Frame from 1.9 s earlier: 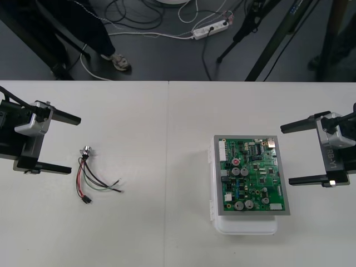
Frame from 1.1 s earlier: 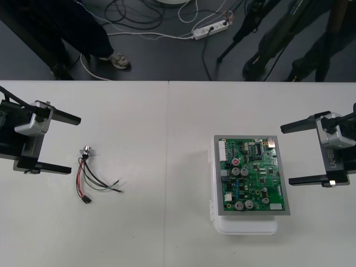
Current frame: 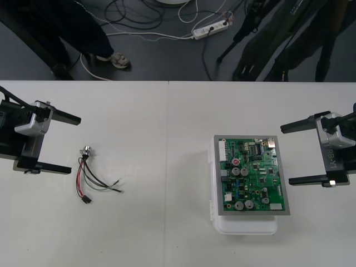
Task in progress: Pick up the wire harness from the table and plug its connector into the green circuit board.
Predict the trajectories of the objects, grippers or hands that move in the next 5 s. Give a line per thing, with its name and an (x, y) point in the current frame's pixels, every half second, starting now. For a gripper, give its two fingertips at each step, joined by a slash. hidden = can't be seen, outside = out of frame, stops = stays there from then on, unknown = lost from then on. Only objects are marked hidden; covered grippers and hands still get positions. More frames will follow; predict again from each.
robot's left gripper: (67, 170)/(77, 127) (67, 171)/(77, 128) (66, 187)/(77, 145) (58, 183)/(72, 143) (35, 178)/(54, 140) (30, 184)/(55, 150) (37, 180)/(64, 154) (55, 172)/(80, 150) (59, 159)/(86, 144) (57, 153)/(84, 143) (66, 156)/(94, 150)
robot's right gripper: (288, 176)/(281, 131) (283, 179)/(278, 136) (281, 180)/(276, 138) (276, 183)/(268, 137) (261, 177)/(257, 131) (245, 175)/(243, 129) (240, 175)/(239, 128) (231, 180)/(229, 132) (222, 182)/(221, 132) (214, 180)/(214, 129) (211, 172)/(213, 122)

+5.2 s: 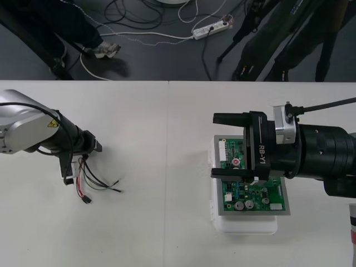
wire harness: (96, 176) (96, 176) (96, 176) (96, 176) (96, 176) (96, 176) (99, 176) (97, 173) (94, 170) (91, 167) (107, 171)
robot's left gripper: (68, 156)/(95, 152) (69, 156)/(96, 155) (71, 157)/(98, 157) (75, 157)/(99, 158) (80, 157)/(90, 157) (80, 157)/(91, 157) (84, 158)/(94, 158) (81, 143)/(91, 141) (78, 144)/(88, 140) (65, 148)/(74, 141) (66, 157)/(74, 148)
robot's right gripper: (210, 166)/(212, 118) (207, 156)/(208, 107) (209, 149)/(209, 103) (209, 151)/(207, 104) (208, 150)/(206, 104) (204, 150)/(201, 103) (204, 143)/(201, 98) stops

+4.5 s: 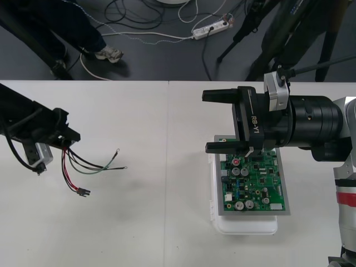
wire harness: (91, 167) (107, 171) (123, 175) (139, 179) (151, 177) (152, 190) (167, 208) (180, 222) (190, 230) (194, 220) (198, 207)
robot's left gripper: (65, 148)/(74, 141) (66, 157)/(74, 148) (88, 181)/(94, 168) (111, 194)/(115, 179) (126, 202)/(130, 186) (140, 231)/(145, 213) (155, 254)/(161, 235) outside/(172, 254) outside outside/(189, 262) (187, 264)/(194, 245)
robot's right gripper: (205, 142)/(201, 96) (205, 142)/(202, 96) (205, 142)/(202, 96) (207, 142)/(203, 96) (208, 142)/(204, 97) (208, 142)/(204, 97) (208, 142)/(204, 96) (209, 142)/(205, 96) (221, 143)/(213, 96) (240, 143)/(229, 96) (250, 138)/(237, 92)

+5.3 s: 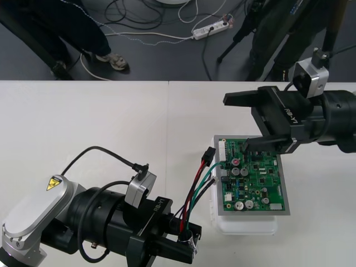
wire harness: (200, 201) (202, 196) (207, 196) (208, 196) (208, 196) (208, 196) (210, 197) (212, 198) (211, 198) (214, 200) (214, 195)
robot's left gripper: (188, 259)/(195, 241) (191, 254)/(198, 236) (200, 257)/(206, 239) (201, 256)/(207, 238) (201, 256)/(207, 238) (201, 256)/(207, 238) (202, 259)/(208, 242) stops
robot's right gripper: (244, 140)/(225, 99) (232, 149)/(210, 107) (224, 167)/(193, 123) (241, 172)/(201, 130) (249, 178)/(203, 132) (250, 178)/(204, 132) (251, 179)/(205, 133) (257, 184)/(210, 138) (255, 180)/(213, 139) (235, 161)/(230, 155) (235, 161)/(230, 155)

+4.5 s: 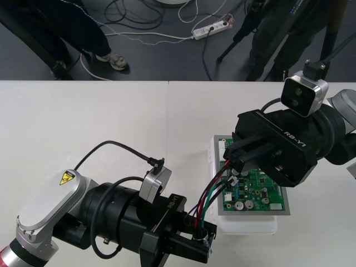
wire harness: (214, 200) (214, 195) (215, 191) (214, 187) (212, 186) (211, 184) (209, 177) (207, 166) (205, 156) (203, 152) (202, 149)
robot's left gripper: (203, 258)/(210, 240) (204, 259)/(211, 241) outside/(216, 222) (201, 250)/(212, 206) (175, 227)/(184, 187) (159, 213)/(165, 167) (168, 204)/(169, 157) (181, 196)/(178, 150) (187, 187)/(181, 143) (199, 180)/(192, 136) (205, 169)/(198, 123)
robot's right gripper: (235, 161)/(230, 155) (235, 161)/(230, 155) (235, 161)/(229, 156) (235, 161)/(229, 156) (234, 161)/(229, 156) (225, 160)/(220, 155) (224, 165)/(220, 159) (207, 145)/(205, 139) (210, 138)/(209, 132) (211, 136)/(209, 130) (212, 134)/(211, 128)

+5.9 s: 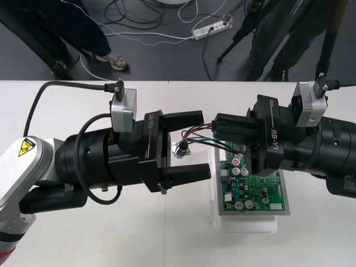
wire harness: (206, 140) (207, 140) (207, 140) (207, 140) (207, 140) (207, 142) (207, 147) (207, 147) (207, 147) (200, 154) (195, 159)
robot's left gripper: (206, 172)/(201, 124) (213, 167)/(206, 120) (214, 167)/(206, 120) (212, 159)/(203, 114) (214, 158)/(205, 112) (211, 145)/(207, 123) (208, 130)/(208, 129) (208, 130)/(208, 129) (208, 130)/(208, 129) (203, 134)/(203, 133) (184, 149)/(184, 148)
robot's right gripper: (214, 126)/(215, 120) (215, 124)/(215, 118) (215, 124)/(215, 118) (215, 124)/(215, 118) (215, 124)/(215, 118) (215, 124)/(215, 118) (215, 124)/(215, 118) (215, 126)/(215, 117) (219, 148)/(222, 97) (235, 155)/(236, 105) (266, 180)/(260, 133)

